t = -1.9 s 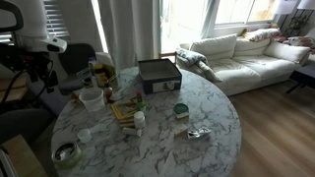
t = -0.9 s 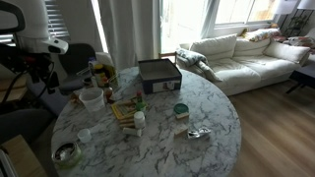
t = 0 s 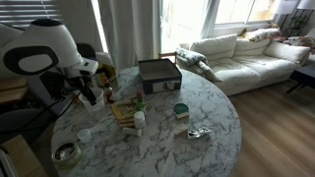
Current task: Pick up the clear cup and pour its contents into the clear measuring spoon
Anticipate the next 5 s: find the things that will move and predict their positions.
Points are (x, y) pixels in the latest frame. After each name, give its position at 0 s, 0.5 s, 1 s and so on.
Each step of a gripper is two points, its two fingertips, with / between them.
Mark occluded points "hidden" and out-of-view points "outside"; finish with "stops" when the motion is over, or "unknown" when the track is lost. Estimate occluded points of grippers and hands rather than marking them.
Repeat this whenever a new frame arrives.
clear plastic cup: (92, 99) (92, 99) (92, 99) (92, 99) (92, 100) (92, 101) (87, 98) (83, 98) (78, 102) (71, 105) (65, 107)
gripper: (94, 104)/(85, 94) (99, 111)/(93, 100) (100, 110)/(93, 99) (101, 107)/(97, 95) (100, 108)/(99, 103) (99, 104)/(99, 103) (93, 101)/(93, 100) (91, 94)/(90, 94) (88, 96)/(88, 95) (81, 93)/(80, 93) (78, 94)/(77, 94)

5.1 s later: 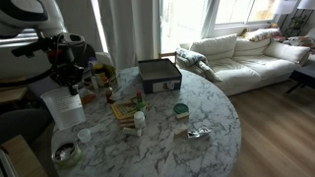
clear plastic cup: (64, 108) (55, 112) (56, 114) (58, 124) (62, 131) (64, 129) (67, 130) (68, 131) (67, 131) (66, 130) (71, 129)
gripper: (76, 94)/(75, 95) (67, 96)/(66, 97) (69, 97)/(68, 97) (70, 108)/(69, 108) (71, 114)/(71, 114) (73, 112)/(72, 113) (74, 112)/(74, 113) (75, 113)/(74, 114) (75, 113)/(74, 114) (72, 112)/(72, 113) (75, 113)/(74, 114)

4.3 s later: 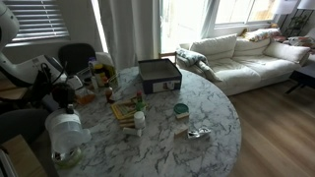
clear plastic cup: (65, 131) (69, 130) (73, 129) (77, 128) (78, 127) (78, 126) (78, 125) (75, 124) (72, 122) (70, 120) (68, 117)
gripper: (72, 113)/(72, 113) (73, 113)/(73, 114) (79, 113)/(78, 114) (81, 111)/(81, 112) (81, 109)/(80, 110) (81, 109)/(81, 110) (81, 109)/(81, 110) (81, 107)/(80, 108) (80, 104)/(80, 105) (75, 101)/(74, 102) (74, 102)/(73, 102)

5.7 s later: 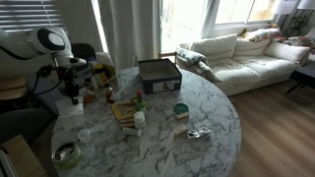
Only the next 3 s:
clear plastic cup: (70, 113) (72, 115) (75, 114) (77, 113) stops
gripper: (77, 104)/(77, 104) (76, 107)/(76, 107) (80, 107)/(79, 106) (81, 107)/(81, 107) (82, 108)/(81, 107) (82, 105)/(79, 100) (74, 95)/(71, 88)

